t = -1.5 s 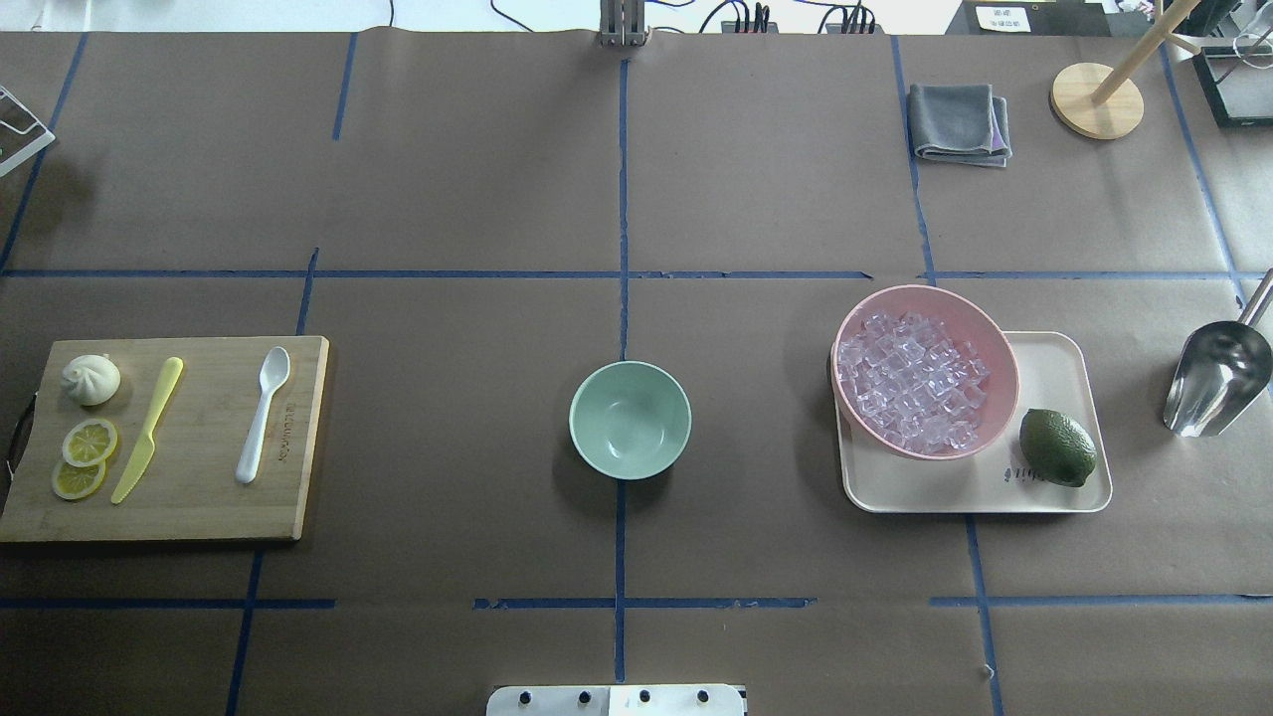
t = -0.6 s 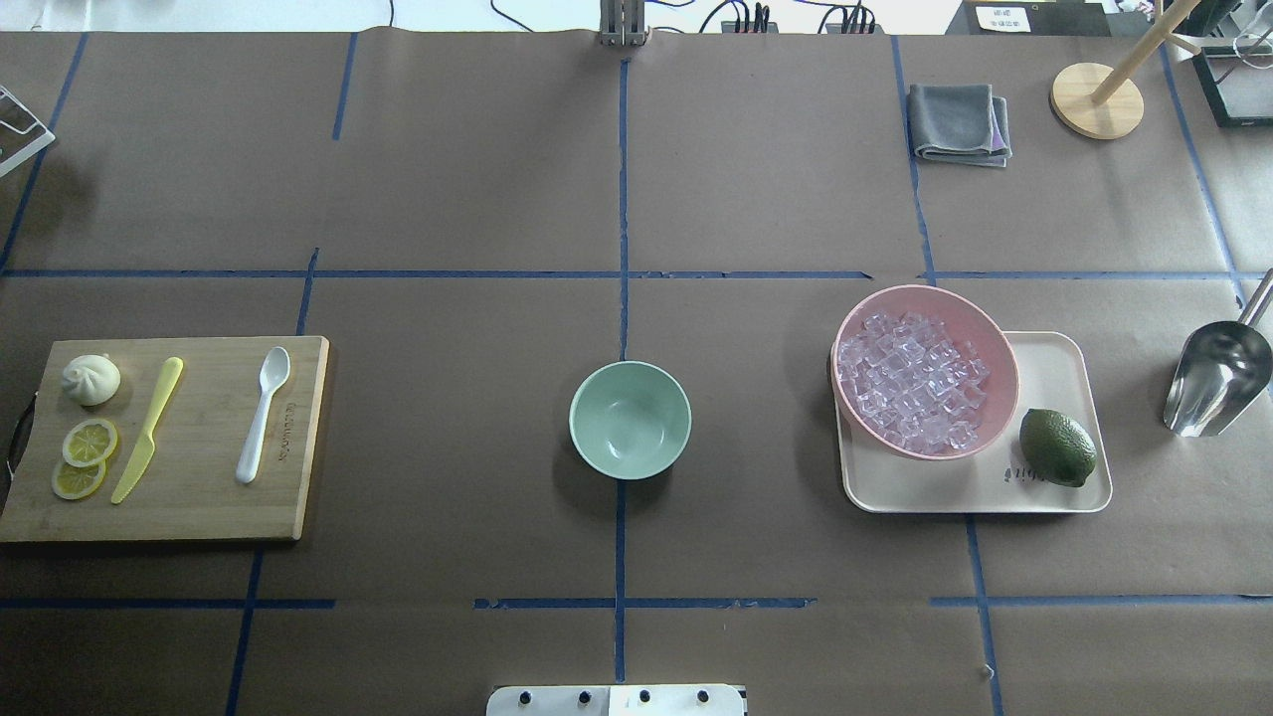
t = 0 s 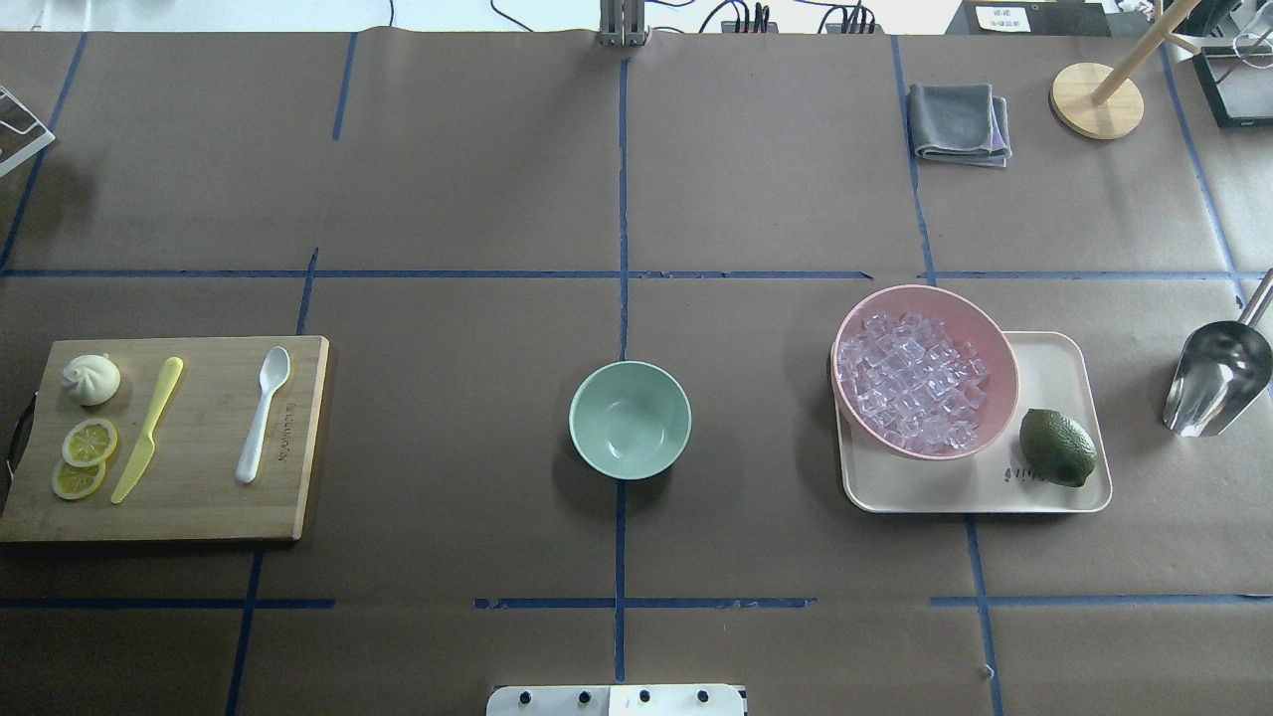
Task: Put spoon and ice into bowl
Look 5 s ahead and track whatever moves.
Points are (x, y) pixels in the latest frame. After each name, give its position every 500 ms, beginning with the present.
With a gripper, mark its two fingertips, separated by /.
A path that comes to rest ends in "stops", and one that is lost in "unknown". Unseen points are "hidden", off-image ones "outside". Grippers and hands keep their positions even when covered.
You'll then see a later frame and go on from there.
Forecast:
white plastic spoon: (262, 412) (262, 412) (262, 412) (262, 412) (262, 412) (263, 412) (264, 412) (254, 410) (275, 400) (373, 372) (511, 387)
robot's left gripper: outside outside (33, 296)/(105, 310) (168, 364)/(236, 377) (221, 395)/(287, 409) (234, 402)/(292, 415) (245, 404)/(281, 412) (256, 406)/(267, 409) (261, 401)/(273, 403) (360, 366)/(373, 368) (520, 382)/(533, 385)

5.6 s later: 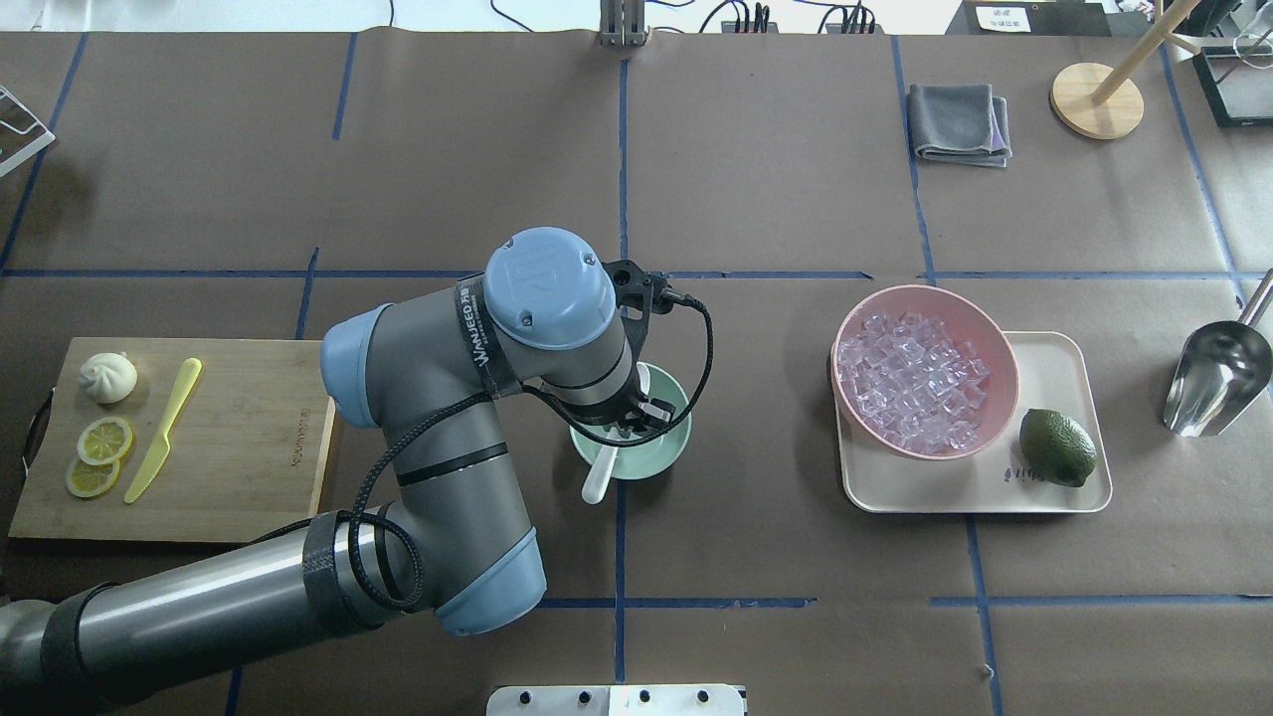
robot's left gripper: (614, 424)/(627, 428) (597, 424)/(660, 443) (474, 406)/(552, 433) (276, 344)/(358, 368) (18, 281)/(101, 308) outside outside stops
robot's right gripper: outside outside outside outside outside (1147, 255)/(1212, 237) (1013, 273)/(1084, 252) (925, 349)/(995, 322) (898, 396)/(961, 366) (903, 402)/(951, 378) (914, 398)/(944, 383)

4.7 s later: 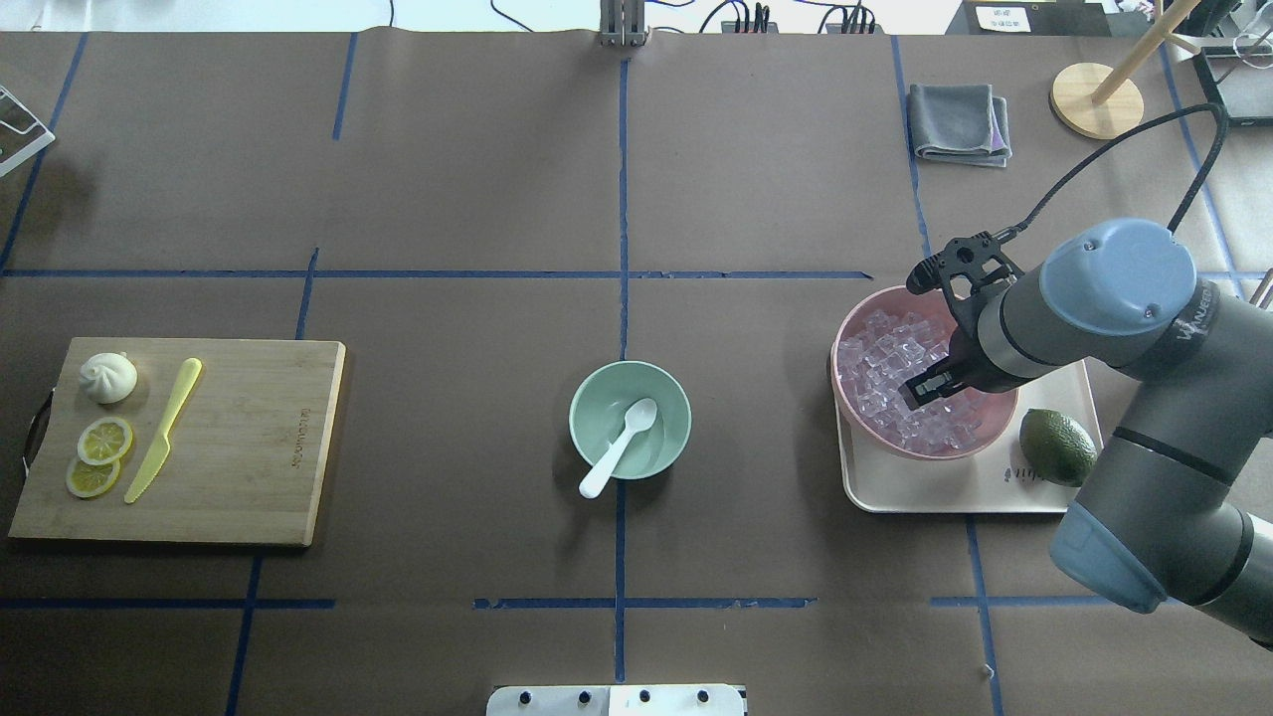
clear ice cube: (911, 398) (923, 394) (891, 365) (763, 353) hidden hidden hidden hidden (640, 416) stops
robot's right gripper: (907, 401)/(947, 380) (926, 396)/(942, 388) (894, 368)/(911, 362) (757, 343)/(777, 342) (629, 368)/(648, 372) (629, 406)/(648, 409) (626, 424)/(646, 427) (596, 399)/(658, 409) (624, 316)/(703, 325) (831, 264)/(909, 254) (1128, 250)/(1198, 223)

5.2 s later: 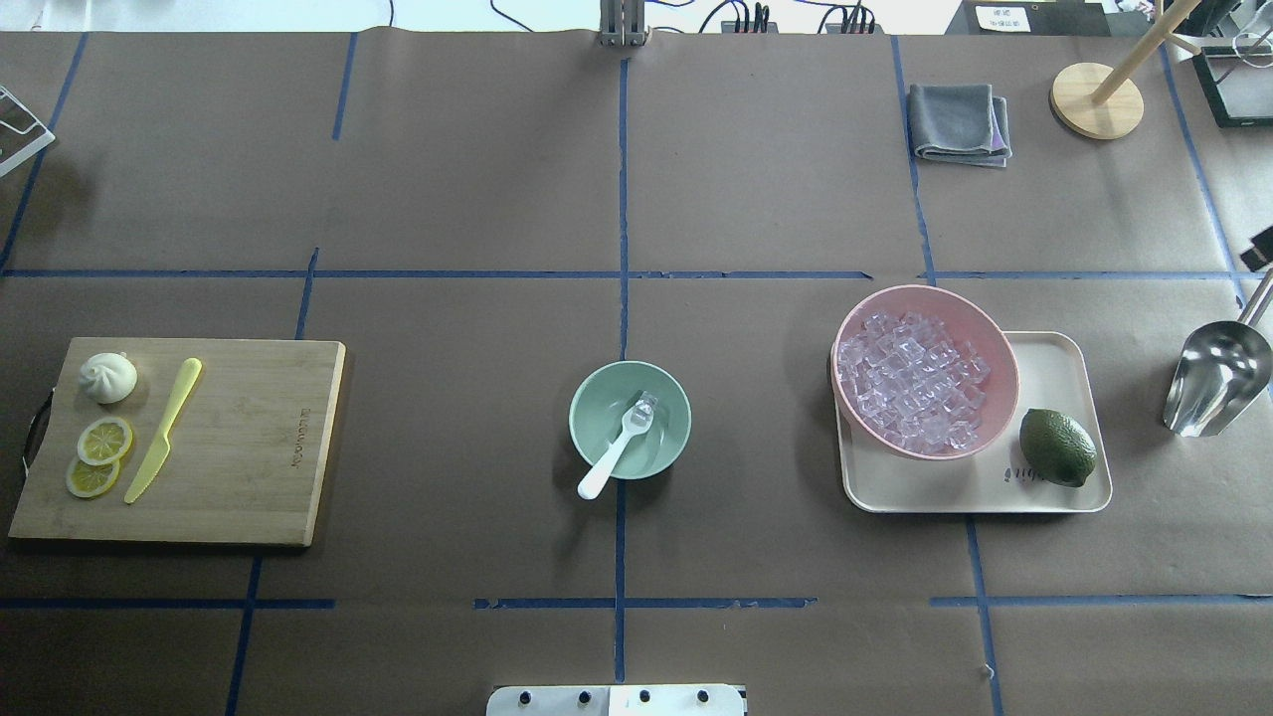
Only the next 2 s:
robot's right gripper: (1230, 272)/outside outside stops

